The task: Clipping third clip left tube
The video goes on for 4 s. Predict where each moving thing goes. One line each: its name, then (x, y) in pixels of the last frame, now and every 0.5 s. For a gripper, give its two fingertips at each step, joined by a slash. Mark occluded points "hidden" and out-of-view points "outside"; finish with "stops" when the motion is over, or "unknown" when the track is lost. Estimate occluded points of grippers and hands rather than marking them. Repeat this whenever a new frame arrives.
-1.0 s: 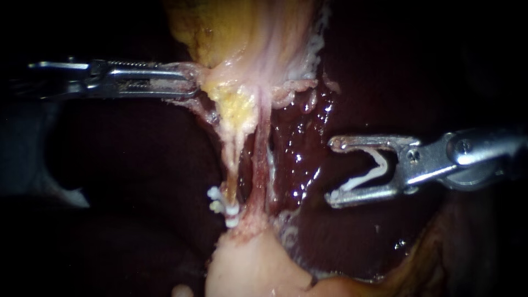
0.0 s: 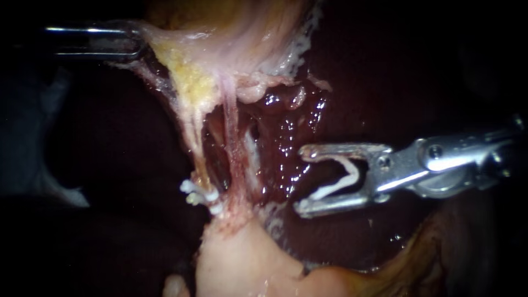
white surgical clip: (332, 177) (265, 172) (234, 162) (223, 160) (206, 159) (188, 158) (179, 156) (174, 152) (171, 149)
right gripper: (301, 153)/(295, 210) (237, 150)/(227, 204) (211, 142)/(197, 190) (199, 140)/(187, 186) (179, 140)/(167, 185) (160, 140)/(148, 184) (149, 142)/(136, 181) (144, 144)/(133, 167) (140, 147)/(134, 154)

